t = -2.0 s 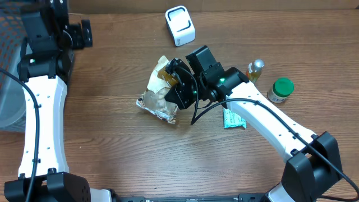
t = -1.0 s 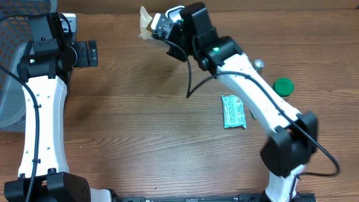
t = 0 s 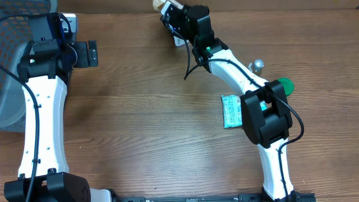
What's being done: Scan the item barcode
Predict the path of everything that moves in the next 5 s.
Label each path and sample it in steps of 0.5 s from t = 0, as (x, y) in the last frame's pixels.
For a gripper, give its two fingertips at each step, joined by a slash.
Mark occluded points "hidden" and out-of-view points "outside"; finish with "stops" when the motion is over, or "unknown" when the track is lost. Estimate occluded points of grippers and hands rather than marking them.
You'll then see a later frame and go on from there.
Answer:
brown and cream snack pouch: (165, 3) (164, 5) (163, 6) (175, 47) (191, 98) (197, 120) (195, 122) (187, 124) (186, 124) stops
robot's right gripper: (176, 10)/(176, 10) (173, 10)/(173, 10) (173, 16)/(173, 16) (185, 23)/(185, 23) (200, 104)/(200, 104) (202, 119)/(204, 118) (203, 121)/(206, 121) (194, 124)/(214, 120) (193, 111)/(217, 107) (183, 125)/(209, 121) (176, 137)/(180, 135)

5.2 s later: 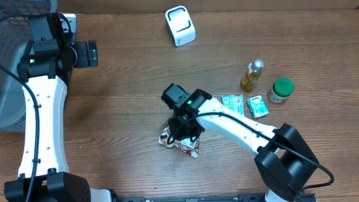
brown and cream snack pouch: (183, 124) (183, 124) (191, 118) (201, 109) (204, 107) stops
robot's left gripper: (59, 52)/(92, 51) (59, 52)/(92, 51) (59, 52)/(92, 51) (59, 52)/(92, 51) (59, 52)/(92, 51) (59, 52)/(92, 51) (59, 52)/(92, 51) (59, 52)/(92, 51) (59, 52)/(92, 51) (50, 47)/(86, 46) (27, 48)/(72, 46)
robot's right gripper: (178, 137)/(183, 136) (178, 137)/(183, 136) (186, 130)/(191, 129) (193, 119)/(203, 117) (189, 126)/(209, 120) (185, 126)/(206, 118) (184, 92)/(211, 87) (198, 81)/(226, 80) stops

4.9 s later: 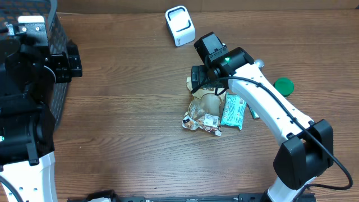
robot's left gripper: (25, 47)/(70, 44) (68, 89)/(102, 89) (82, 120)/(111, 118) (90, 107)/(117, 101) (93, 115)/(117, 108) (94, 128)/(118, 118) (91, 121)/(118, 116) stops

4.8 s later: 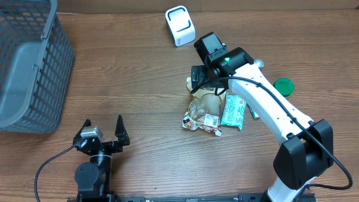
robot's right gripper: (198, 81)/(226, 80) (198, 81)/(226, 80) (200, 74)/(230, 74) (207, 66)/(239, 67) (215, 64)/(248, 65) (250, 66)/(286, 71) (283, 117)/(313, 128) (295, 109)/(329, 109) (270, 111)/(305, 104) (248, 116)/(276, 111) (248, 117)/(276, 110)

